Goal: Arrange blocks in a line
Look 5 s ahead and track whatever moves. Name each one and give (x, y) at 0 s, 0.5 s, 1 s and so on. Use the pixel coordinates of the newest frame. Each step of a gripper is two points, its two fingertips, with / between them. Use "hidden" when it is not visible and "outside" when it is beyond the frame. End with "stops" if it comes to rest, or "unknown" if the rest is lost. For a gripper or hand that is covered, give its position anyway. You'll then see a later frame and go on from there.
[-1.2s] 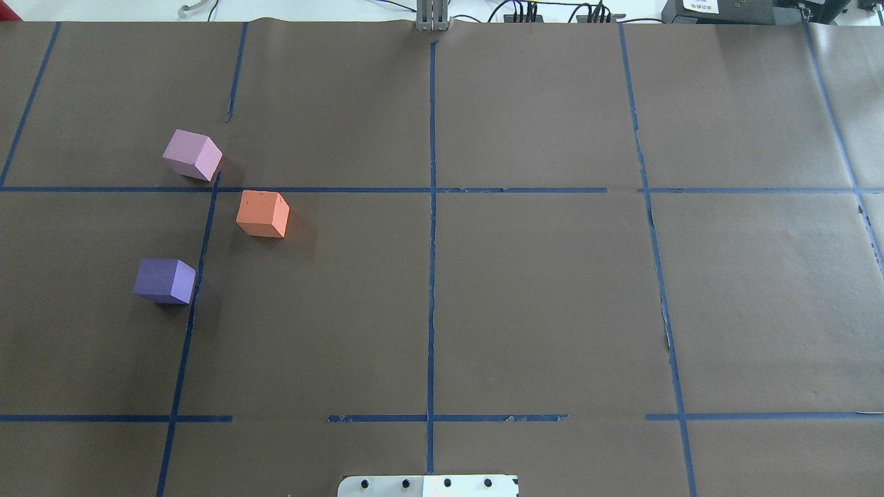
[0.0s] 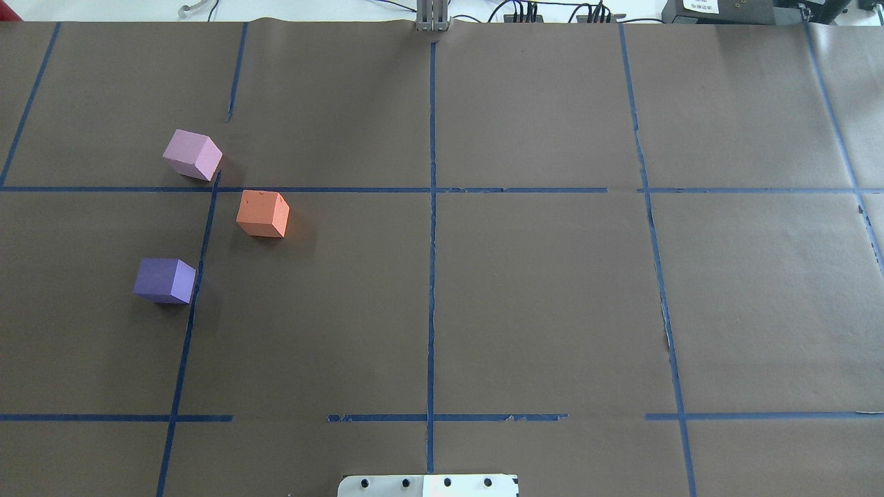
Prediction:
orange block: (262, 214) (262, 214) (262, 214) (262, 214) (262, 214) (258, 209) (251, 201) (225, 188) (163, 171) (122, 170) (139, 191)
black robot gripper: outside (139, 156)/(198, 158) (202, 193)/(261, 191) (220, 207)/(279, 204) (227, 212)/(284, 209) (227, 208)/(279, 206) (224, 198)/(268, 199) (199, 183)/(241, 186) (134, 162)/(178, 170) (92, 161)/(136, 170) (110, 182)/(153, 191)

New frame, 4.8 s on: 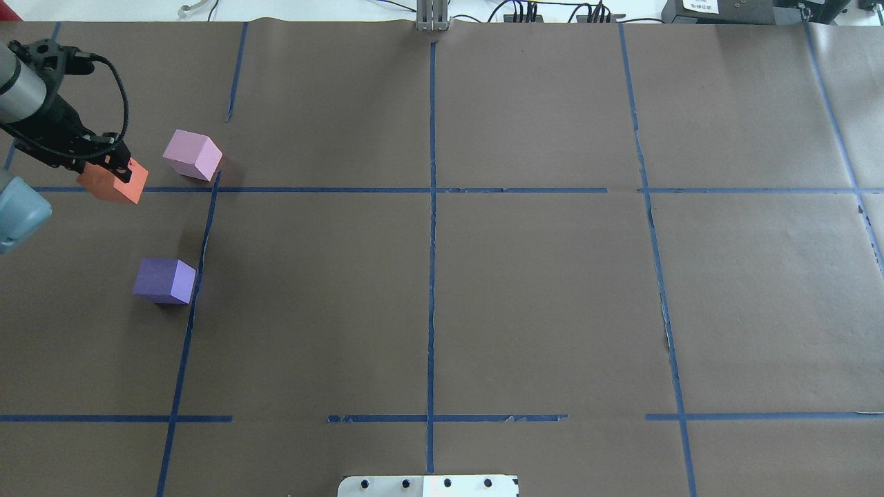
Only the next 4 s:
orange block: (113, 178) (170, 207) (183, 218) stops
black robot gripper: (83, 168)/(127, 178) (142, 199)/(184, 206) (156, 211)/(196, 218) (151, 211)/(192, 218) (138, 195)/(186, 200) (125, 178)/(181, 181) outside outside outside

